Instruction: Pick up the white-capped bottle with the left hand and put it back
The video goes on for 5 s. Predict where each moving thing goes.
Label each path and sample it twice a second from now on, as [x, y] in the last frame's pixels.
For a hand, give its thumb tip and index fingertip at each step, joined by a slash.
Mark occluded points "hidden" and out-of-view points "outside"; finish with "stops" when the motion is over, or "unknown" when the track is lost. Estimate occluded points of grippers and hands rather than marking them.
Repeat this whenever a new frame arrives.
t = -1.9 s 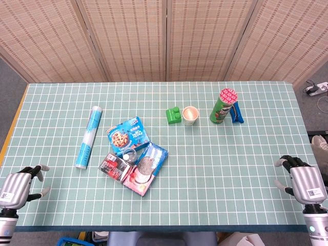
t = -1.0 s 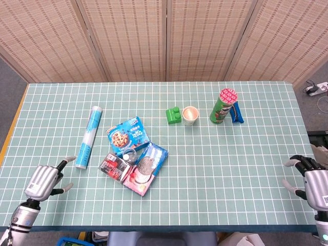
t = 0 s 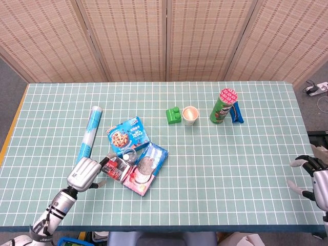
left robot hand: [106, 181]/[116, 154] [114, 181]/[126, 155] [121, 181]/[133, 155] [123, 176]/[133, 150] [130, 171]/[135, 148] [136, 166]/[137, 149] [140, 160]/[138, 149] [141, 159]/[139, 150] [140, 155]/[137, 151] [139, 154]/[135, 152] [137, 153]/[134, 152]

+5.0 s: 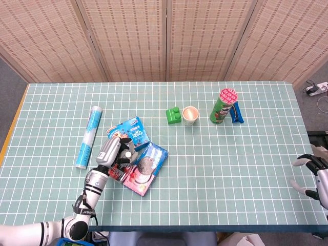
white-capped clear tube bottle: [131, 157] [131, 158] [131, 156] [125, 152] [113, 149] [97, 147] [90, 143] [88, 141] [86, 141] [92, 143] [86, 142]
left robot hand: [137, 153]/[134, 152] [138, 153]/[135, 152] [138, 151]/[135, 151] [131, 145]/[127, 145] [118, 141]/[114, 140] [102, 138]/[98, 139] [95, 134]/[90, 135] [92, 132]/[86, 133] [91, 132]/[86, 134] [95, 134]/[90, 135] [90, 132]/[86, 134]

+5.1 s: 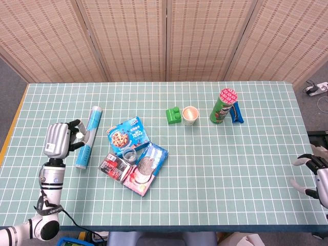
white-capped clear tube bottle: [85, 141] [89, 141] [80, 138] [90, 140] [105, 143] [116, 145] [120, 148] [123, 151] [126, 153] [129, 154] [130, 154]
left robot hand: [89, 131]/[85, 133] [89, 131]/[84, 132] [83, 130]/[78, 132] [91, 130]/[86, 132] [107, 133]/[103, 134] [119, 135]/[115, 136] [125, 138]/[120, 139] [128, 141]/[123, 142] [132, 144]/[128, 145] [135, 146]/[131, 146] [136, 147]/[132, 147]

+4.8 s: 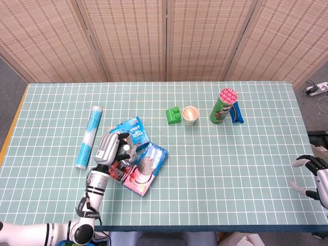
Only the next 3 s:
left robot hand: [136, 146]/[132, 147] [137, 148]/[134, 149] [138, 153]/[136, 145] [132, 159]/[133, 137] [119, 164]/[119, 139] [92, 173]/[90, 147] [63, 185]/[61, 159]
right robot hand: [290, 181]/[292, 165] [290, 181]/[292, 165] [290, 181]/[292, 165] [289, 181]/[291, 165] [288, 181]/[290, 165] [285, 180]/[287, 165] [283, 181]/[284, 165]

